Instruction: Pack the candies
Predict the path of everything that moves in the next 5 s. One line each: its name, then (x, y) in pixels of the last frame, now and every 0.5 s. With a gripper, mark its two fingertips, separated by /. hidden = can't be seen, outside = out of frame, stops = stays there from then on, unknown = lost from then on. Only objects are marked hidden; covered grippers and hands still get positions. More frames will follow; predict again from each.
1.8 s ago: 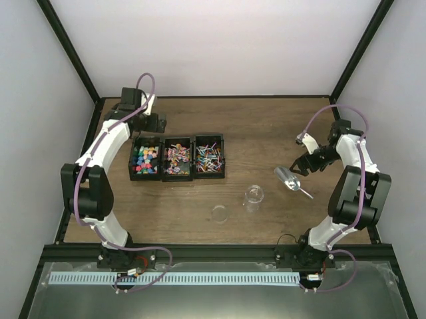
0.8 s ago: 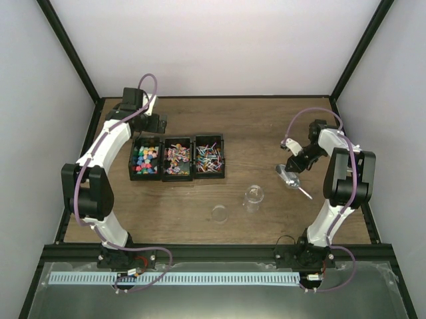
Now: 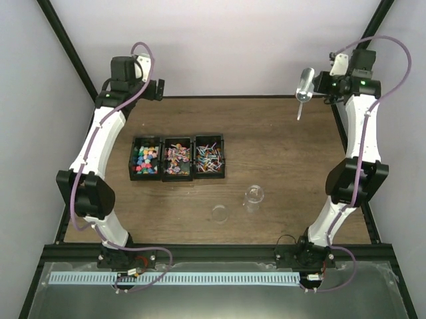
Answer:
metal scoop: (304, 89) (267, 105) (250, 116) (251, 118) (253, 120) (250, 120) (228, 119) (193, 122) (136, 139) (112, 150) (124, 148)
robot's left gripper: (138, 76)/(164, 83) (210, 85)/(230, 104) (230, 114)/(243, 129) (231, 121)/(240, 130) (234, 125)/(241, 133) (239, 126)/(243, 130) (230, 129)/(232, 130) (178, 133)/(179, 134) (109, 149)/(111, 149) (107, 167)/(109, 168) (123, 161)/(124, 161)
robot's right gripper: (314, 81)/(314, 81) (275, 98)/(275, 98) (261, 112)/(261, 112) (262, 114)/(262, 114) (262, 117)/(263, 117) (262, 118)/(262, 118) (260, 108)/(272, 122) (250, 96)/(265, 103) (226, 119)/(237, 112) (213, 125)/(221, 114) (215, 130)/(222, 118)

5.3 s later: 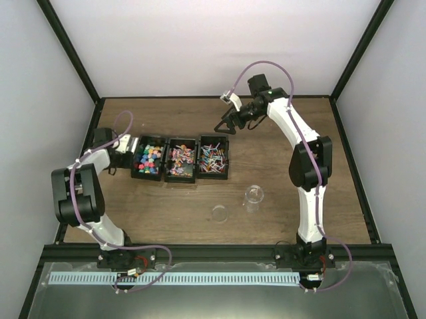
metal scoop: (132, 147) (133, 142) (131, 137) (130, 137) (138, 149) (149, 165) (153, 166) (155, 164) (158, 160) (160, 157) (162, 154)
black bin of star candies: (149, 158) (159, 157) (163, 156) (163, 156) (163, 156) (164, 156) (164, 156) (165, 156) (165, 154) stops
black bin of swirl lollipops: (181, 160) (190, 162) stops
black bin of stick candies: (213, 158) (223, 160) (227, 161) (225, 166) (224, 171) stops
robot's left gripper: (130, 159)/(131, 159) (141, 150)/(142, 150) (128, 149)/(129, 149) (125, 147)/(127, 147) (128, 155)/(130, 156) (139, 174)/(140, 175) (143, 176)/(145, 177) (145, 171)/(147, 171) (149, 168)/(150, 169) (152, 164)/(153, 165) (154, 164)/(155, 164)
robot's right gripper: (216, 130)/(223, 119) (221, 136)/(229, 127) (242, 134)/(250, 129) (239, 156)/(245, 156) (241, 162)/(246, 162) (247, 146)/(253, 145) (246, 137)/(253, 135) (245, 137)/(253, 136) (245, 137)/(253, 136) (246, 136)/(254, 135) (241, 127)/(249, 125)

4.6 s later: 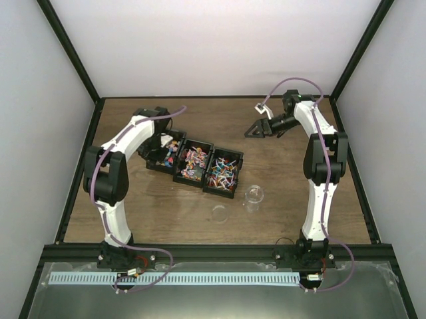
metal scoop: (161, 156) (163, 154) (165, 150) (168, 147) (167, 146) (163, 141) (175, 136) (205, 150) (227, 172) (232, 182) (236, 187)
robot's left gripper: (152, 164)/(154, 164) (154, 163)/(156, 164) (159, 158)/(160, 159) (163, 156)/(164, 156) (157, 158)/(159, 159) (152, 155)/(153, 156) (160, 141)/(161, 142) (189, 156)/(190, 158) (209, 175)/(209, 177) (214, 185)/(214, 187) (219, 185)/(219, 187)
robot's right gripper: (246, 136)/(254, 135) (234, 125)/(241, 123) (232, 129)/(238, 127) (232, 129)/(238, 127) (232, 130)/(238, 128) (233, 134)/(240, 132) (247, 136)/(254, 134) (262, 152)/(269, 149) (264, 161)/(271, 158) (263, 163)/(271, 160) (263, 160)/(271, 157)

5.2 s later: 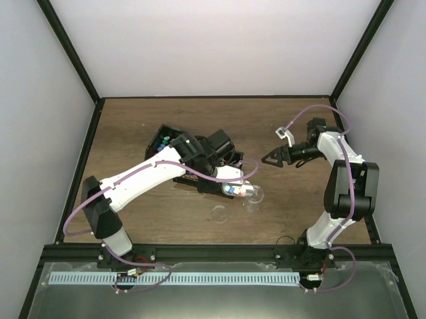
metal scoop: (236, 189) (235, 189) (236, 188) (236, 188) (237, 188) (220, 162) (163, 155) (150, 155) (155, 155) (158, 154) (162, 151)
robot's left gripper: (219, 186)/(219, 188) (218, 185)/(218, 187) (218, 184)/(218, 185) (218, 183)/(218, 185) (220, 182)/(220, 184) (207, 170)/(208, 172) (146, 163)/(148, 163) (137, 162)/(139, 162) (143, 159)/(144, 160) (143, 157)/(144, 158) (148, 160)/(150, 161)
robot's right gripper: (263, 161)/(271, 157) (262, 161)/(271, 158) (262, 161)/(271, 158) (262, 161)/(271, 158) (262, 161)/(271, 158) (262, 155)/(270, 153) (241, 134)/(248, 127) (216, 138)/(224, 127) (214, 133)/(222, 122) stops

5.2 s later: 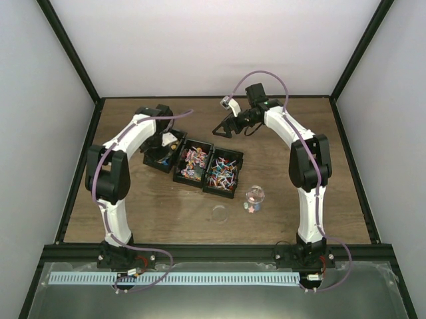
metal scoop: (164, 150) (168, 145) (170, 146) (170, 146) (169, 144) (166, 142) (162, 141) (159, 139) (178, 142) (200, 151) (225, 175)
robot's left gripper: (152, 159)/(153, 160) (160, 154)/(161, 155) (163, 156)/(164, 157) (162, 159)/(163, 159) (159, 155)/(160, 156) (156, 155)/(157, 156) (151, 158)/(153, 158) (152, 153)/(154, 154) (151, 143)/(153, 144) (186, 157)/(187, 159) (207, 177)/(207, 179)
robot's right gripper: (213, 133)/(223, 124) (214, 134)/(223, 124) (214, 134)/(224, 125) (214, 135)/(224, 126) (215, 135)/(224, 127) (215, 136)/(224, 127) (215, 137)/(225, 128) (215, 138)/(225, 129) (225, 132)/(236, 125) (248, 132)/(259, 128) (251, 142)/(262, 138)

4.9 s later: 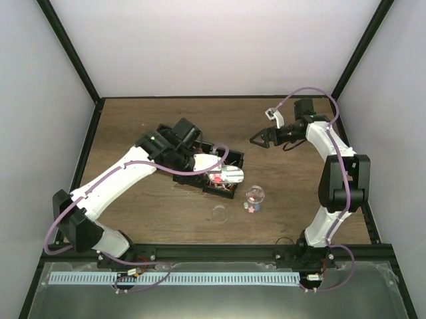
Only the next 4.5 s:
metal scoop: (224, 175) (229, 180) (235, 186) stops
robot's left gripper: (206, 176)/(206, 178) (212, 183)/(212, 185) (217, 185)/(217, 187) stops

